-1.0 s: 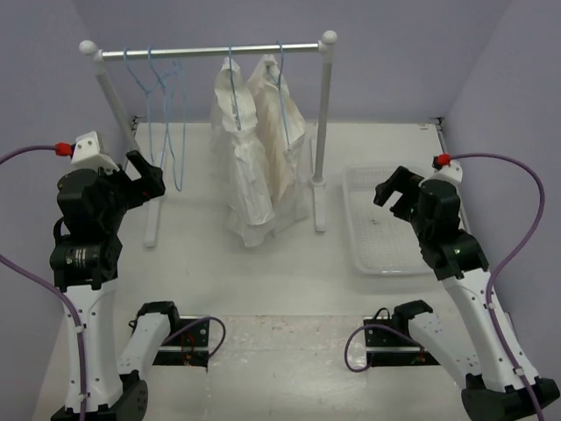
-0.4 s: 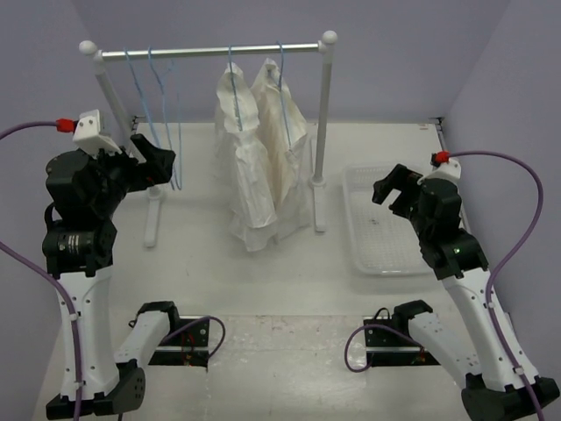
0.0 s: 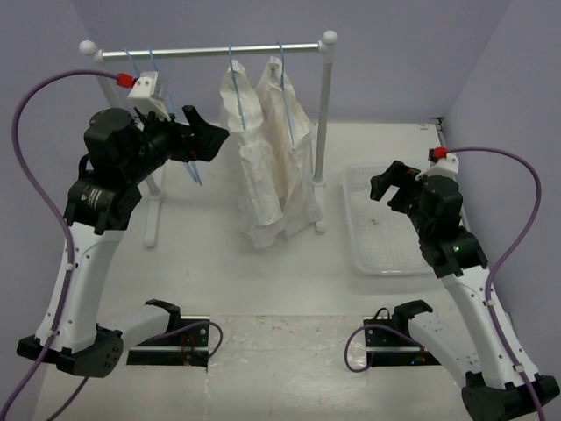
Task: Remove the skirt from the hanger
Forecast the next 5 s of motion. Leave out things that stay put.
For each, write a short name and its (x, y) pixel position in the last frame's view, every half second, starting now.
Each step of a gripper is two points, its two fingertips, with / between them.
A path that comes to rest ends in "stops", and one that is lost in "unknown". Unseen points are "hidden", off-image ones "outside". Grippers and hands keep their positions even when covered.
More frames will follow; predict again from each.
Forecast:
cream skirt: (289, 149) (278, 149) (286, 152) (286, 148) (289, 137) (278, 147) (269, 211) (271, 218) (273, 223) (276, 213) (283, 209)
blue wire hanger: (286, 95) (282, 95) (285, 95) (280, 93) (284, 95) (269, 102) (262, 171) (258, 176) (258, 175) (256, 151) (255, 158)
robot's left gripper: (195, 128)/(227, 131) (268, 99)/(302, 105) (275, 86)/(299, 89) (285, 80)/(290, 80) (293, 79)/(294, 79) (268, 69)/(268, 69) (268, 138)/(269, 138) (250, 137)/(251, 137) (249, 134)/(250, 134) (243, 101)/(244, 101) (267, 104)/(267, 104)
robot's right gripper: (374, 178)/(405, 187) (377, 177)/(409, 186) (379, 178)/(412, 186) (381, 178)/(414, 186) (376, 179)/(410, 186) (365, 184)/(397, 186) (305, 238)/(328, 215) (272, 286)/(288, 252) (270, 237)/(271, 237) (291, 252)/(292, 252) (277, 252)/(305, 238)

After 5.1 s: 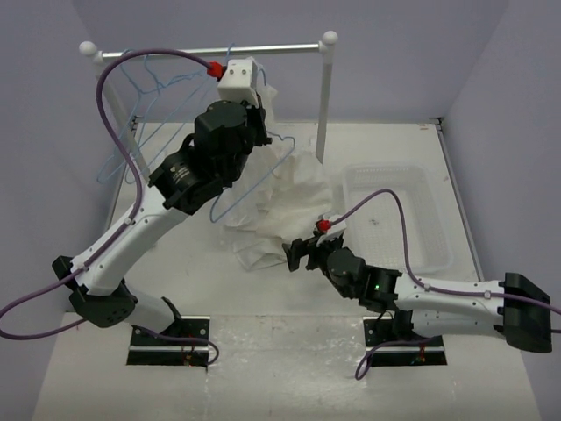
cream skirt: (286, 209) (281, 206) (280, 206) (280, 206) (280, 206) (280, 206) (283, 206) (330, 201) (371, 202) (387, 216) (393, 221)
blue wire hanger: (254, 162) (252, 134) (259, 109) (265, 105) (270, 107) (272, 115) (275, 112) (274, 113) (275, 110) (275, 107) (276, 104)
robot's left gripper: (263, 110)/(263, 110) (261, 87)/(262, 87) (270, 59)/(271, 59) (266, 79)/(275, 80) (238, 87)/(280, 90) (211, 139)/(251, 142) (202, 141)/(242, 142) (197, 135)/(238, 134) (199, 130)/(241, 128) (209, 131)/(250, 129) (211, 129)/(252, 128)
robot's right gripper: (283, 244)/(313, 232) (305, 225)/(336, 217) (310, 221)/(341, 215) (313, 218)/(345, 211) (305, 220)/(337, 213) (275, 241)/(305, 239) (293, 243)/(294, 243) (359, 188)/(360, 188) (438, 149)/(439, 149) (398, 204)/(399, 204) (389, 179)/(416, 197)

